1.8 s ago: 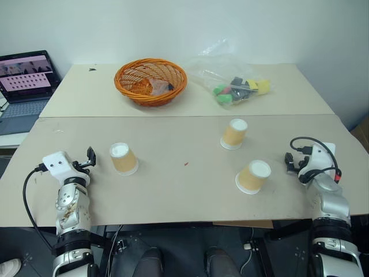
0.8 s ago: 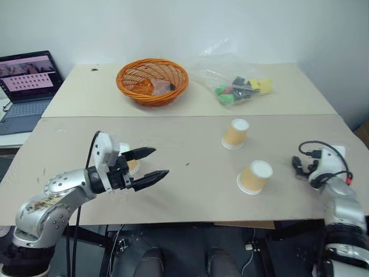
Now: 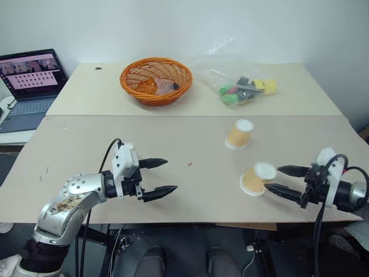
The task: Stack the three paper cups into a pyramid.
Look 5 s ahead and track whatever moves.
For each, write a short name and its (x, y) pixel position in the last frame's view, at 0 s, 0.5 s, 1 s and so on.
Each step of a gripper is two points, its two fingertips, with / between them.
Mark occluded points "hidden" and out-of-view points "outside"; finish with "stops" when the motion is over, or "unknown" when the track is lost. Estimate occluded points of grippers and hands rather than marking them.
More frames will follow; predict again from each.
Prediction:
tan paper cup: (254, 177) (254, 177) (255, 173) (233, 159) (186, 148) (168, 158) stops
left gripper: (168, 161)/(178, 186) (169, 159)/(179, 184) (168, 159)/(179, 184) (167, 162)/(178, 186) (163, 166)/(176, 190) (158, 167)/(173, 190) (158, 164)/(174, 188) (150, 161)/(169, 184) (147, 158)/(167, 180) (148, 155)/(168, 178) (149, 155)/(168, 178)
right gripper: (264, 185)/(277, 168) (257, 180)/(271, 163) (253, 173)/(268, 158) (231, 160)/(242, 143) (185, 151)/(192, 129) (165, 158)/(169, 138) (179, 157)/(181, 135) (214, 157)/(225, 140) (228, 147)/(245, 137) (229, 137)/(247, 129) (224, 127)/(243, 120)

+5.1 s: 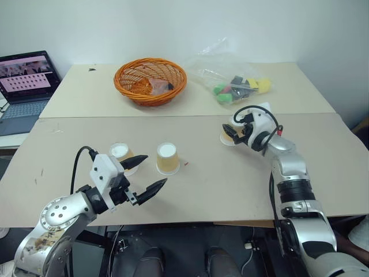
tan paper cup: (233, 131) (232, 131) (212, 138) (199, 157) (190, 161) stops
left gripper: (149, 156)/(168, 178) (149, 157)/(168, 179) (151, 158)/(169, 180) (151, 158)/(170, 180) (150, 159)/(169, 181) (149, 159)/(168, 181) (149, 159)/(168, 181) (106, 142)/(137, 151) (104, 145)/(133, 148) (110, 149)/(138, 150) (113, 149)/(136, 148)
right gripper: (223, 125)/(242, 118) (224, 125)/(241, 118) (205, 135)/(221, 121) (192, 157)/(203, 140) (183, 163)/(193, 144) (180, 164)/(188, 144) (178, 159)/(184, 138) (201, 148)/(210, 127) (207, 146)/(217, 124) stops

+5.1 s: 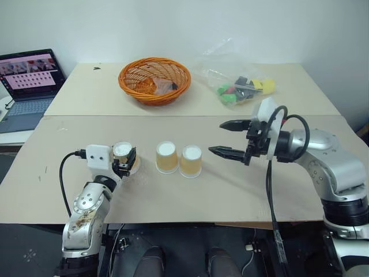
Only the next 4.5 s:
tan paper cup: (126, 158) (126, 113) (168, 96) (177, 123) (177, 131) (177, 135) (177, 137) (175, 137) stops
left gripper: (114, 149)/(135, 147) (113, 98)/(137, 102) (159, 72)/(175, 85) (180, 100)/(187, 119) (181, 109)/(187, 128) (181, 113)/(187, 132) (181, 115)/(187, 136) (183, 116)/(186, 139) (183, 106)/(184, 124) (171, 62)/(179, 78)
right gripper: (208, 148)/(219, 126) (209, 147)/(220, 126) (210, 147)/(225, 128) (214, 148)/(230, 131) (217, 146)/(234, 131) (218, 146)/(235, 130) (218, 145)/(236, 129) (217, 146)/(235, 129) (218, 146)/(234, 130) (217, 148)/(233, 133)

